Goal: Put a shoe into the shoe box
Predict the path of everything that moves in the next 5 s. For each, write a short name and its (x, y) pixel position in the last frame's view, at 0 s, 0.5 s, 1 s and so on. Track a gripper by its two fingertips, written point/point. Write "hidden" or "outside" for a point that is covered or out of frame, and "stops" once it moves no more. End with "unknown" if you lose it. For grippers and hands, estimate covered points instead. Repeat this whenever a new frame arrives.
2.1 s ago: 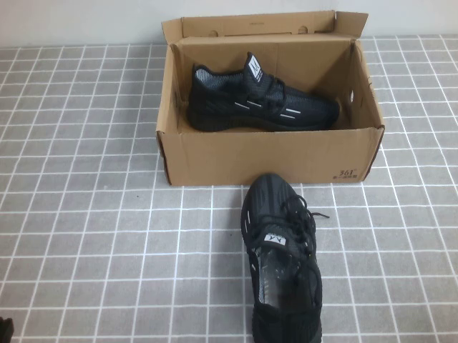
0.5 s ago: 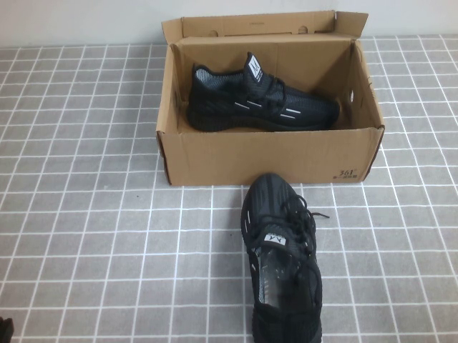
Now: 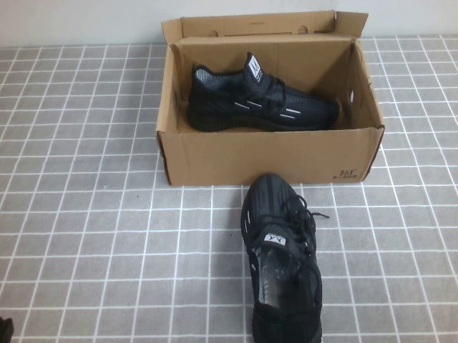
robot's right gripper: outside (422, 226)/(422, 226) (300, 246)/(302, 242) (274, 251)/(283, 215) (264, 247)/(273, 212) (269, 260)/(278, 227) (285, 261)/(293, 227) (272, 266)/(280, 232) (268, 249)/(274, 214) (274, 242)/(280, 218) (287, 233)/(287, 232)

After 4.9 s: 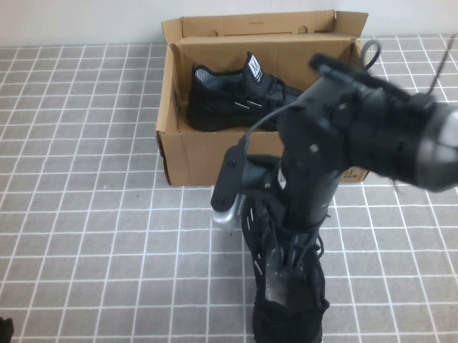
black sneaker: (285, 262) (301, 219) (305, 207) (301, 216) (296, 224) (296, 224) (295, 223) (295, 223) (305, 147) (300, 144) (295, 141)
robot's left gripper: (4, 326)/(4, 326) (4, 326)/(4, 326) (4, 326)/(4, 326) outside outside (88, 197)/(88, 197) (151, 124)/(151, 124) (168, 107)/(170, 110) (182, 108)/(191, 127) (186, 104)/(195, 123) (205, 89)/(212, 111)
robot's right gripper: (286, 240)/(286, 239) (310, 175)/(311, 174) (295, 132)/(295, 131) (296, 144)/(296, 143) (292, 151)/(292, 150) (293, 155)/(293, 154) (295, 152)/(295, 151) (285, 155)/(284, 154) (298, 92)/(298, 91) (292, 75)/(292, 74) (290, 86)/(290, 85)

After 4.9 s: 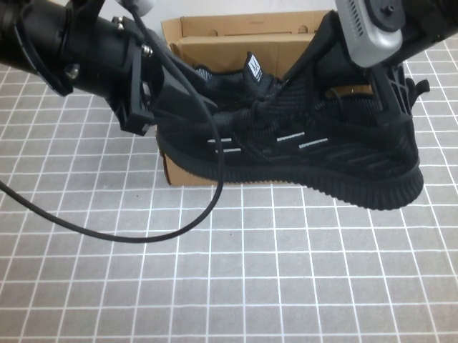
black sneaker: (296, 141) (288, 141) (287, 140) (293, 133) (296, 132) (285, 125) (260, 108) (264, 102) (275, 100) (275, 98) (275, 104)
robot's left gripper: (203, 91)/(210, 112) (243, 95)/(249, 140) (256, 79)/(264, 125) (270, 105)/(276, 142) (273, 116)/(276, 136) (270, 122)/(270, 124) (254, 103)/(255, 104) (262, 66)/(263, 68) (276, 90)/(276, 91) (276, 90)/(276, 91) (279, 98)/(279, 100)
robot's right gripper: (291, 85)/(291, 84) (285, 88)/(284, 87) (284, 88)/(284, 87) (284, 89)/(284, 87) (284, 91)/(284, 90) (286, 99)/(284, 76) (363, 53)/(374, 27) (448, 106)/(448, 106) outside outside outside

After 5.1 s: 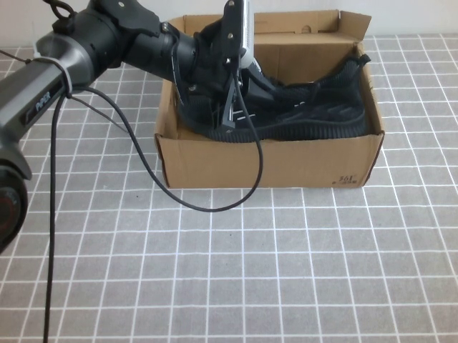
black sneaker: (275, 106) (273, 109) (273, 116) (273, 121) (270, 128) stops
robot's left gripper: (278, 101)/(278, 102) (273, 93)/(273, 94) (277, 110)/(277, 112) (279, 121)/(279, 122) (279, 110)/(279, 132) (268, 33)/(277, 51) outside outside outside (14, 268)/(14, 268) (34, 285)/(35, 285)

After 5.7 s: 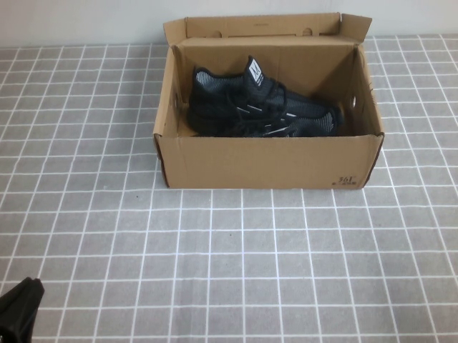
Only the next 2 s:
robot's left gripper: (35, 285)/(35, 285) (35, 285)/(35, 285) (35, 285)/(35, 285) (30, 282)/(30, 282) outside

